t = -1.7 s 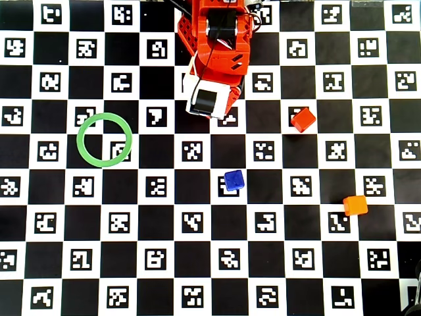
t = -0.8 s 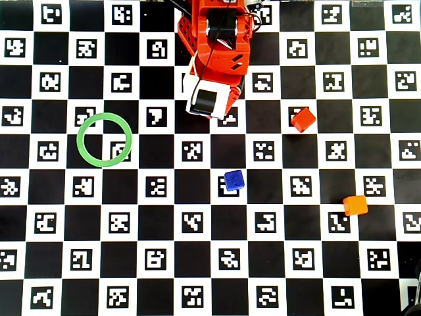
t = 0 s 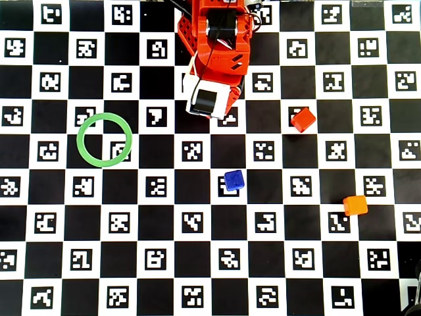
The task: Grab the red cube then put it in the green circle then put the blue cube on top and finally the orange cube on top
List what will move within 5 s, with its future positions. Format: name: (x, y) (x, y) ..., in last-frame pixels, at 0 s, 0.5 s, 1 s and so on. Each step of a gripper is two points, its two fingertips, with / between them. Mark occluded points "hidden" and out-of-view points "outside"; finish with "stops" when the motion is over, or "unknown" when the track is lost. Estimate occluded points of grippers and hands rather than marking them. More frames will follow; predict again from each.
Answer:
red robot gripper: (222, 96)/(224, 99) (222, 96)/(224, 99) (222, 96)/(224, 99) (222, 96)/(224, 99) (222, 96)/(224, 99) (222, 96)/(224, 99) (227, 98)/(230, 102) (251, 91)/(264, 103) (291, 91)/(314, 117) (312, 102)/(336, 130) (310, 108)/(333, 136)

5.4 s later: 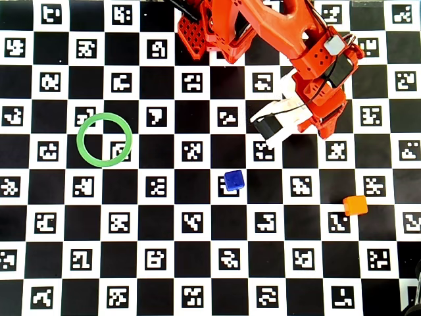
red cube: (303, 120) (303, 120) (303, 120) (292, 120) (237, 125) (183, 130) (136, 135) (121, 137) (106, 139) stops
red robot gripper: (301, 111)/(324, 138) (298, 113)/(319, 142) (298, 113)/(312, 135) (287, 114)/(297, 129) (234, 119)/(241, 135) (181, 123)/(185, 140) (136, 128)/(138, 145) (120, 130)/(122, 148) (105, 132)/(106, 150) (100, 132)/(101, 151) (102, 131)/(103, 152)

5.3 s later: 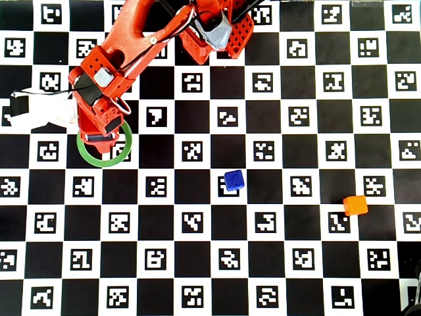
red robot gripper: (103, 130)/(104, 152) (101, 128)/(104, 159) (105, 130)/(108, 167) (138, 137)/(143, 175) (187, 149)/(194, 187) (236, 161)/(246, 198) (243, 167)/(252, 204) (239, 171)/(248, 209) (236, 173)/(245, 212) (236, 173)/(243, 207) (236, 174)/(241, 194)

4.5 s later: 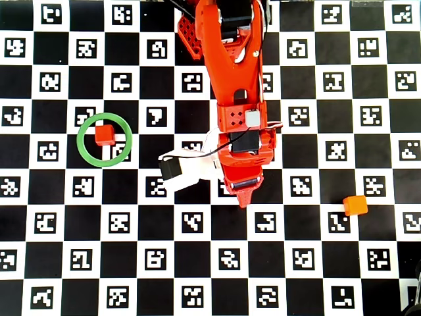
red robot gripper: (236, 173)/(243, 207) (236, 174)/(241, 194) (231, 167)/(235, 185) (180, 158)/(182, 176) (126, 134)/(128, 153) (112, 128)/(113, 147) (106, 127)/(108, 146) (102, 126)/(103, 145) (102, 126)/(104, 150) (109, 125)/(111, 164) (141, 127)/(143, 167)

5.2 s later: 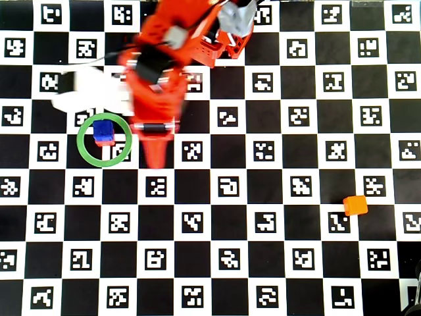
orange cube: (355, 205) (355, 205) (355, 205) (355, 205) (355, 205) (355, 205) (355, 205) (355, 205) (350, 203) (312, 190) (241, 166)
red robot gripper: (154, 128)/(156, 168) (268, 130)/(275, 170) (319, 151)/(327, 189) (356, 172)/(364, 210) (371, 185)/(378, 223) (365, 192)/(371, 230) (359, 199)/(364, 238) (359, 199)/(363, 226) (353, 198)/(356, 218) (315, 186)/(319, 206) (245, 161)/(248, 181)

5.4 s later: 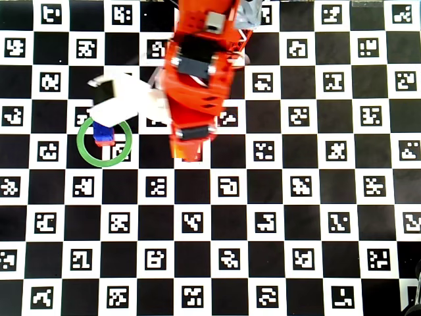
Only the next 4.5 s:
orange cube: (185, 147) hidden hidden hidden hidden hidden hidden hidden (101, 126) (101, 126)
red robot gripper: (188, 140)/(191, 161) (154, 132)/(157, 152) (121, 125)/(123, 144) (97, 124)/(100, 144) (98, 125)/(101, 144) (99, 125)/(101, 145) (99, 125)/(101, 145) (100, 123)/(104, 158) (113, 120)/(117, 159) (159, 121)/(160, 163)

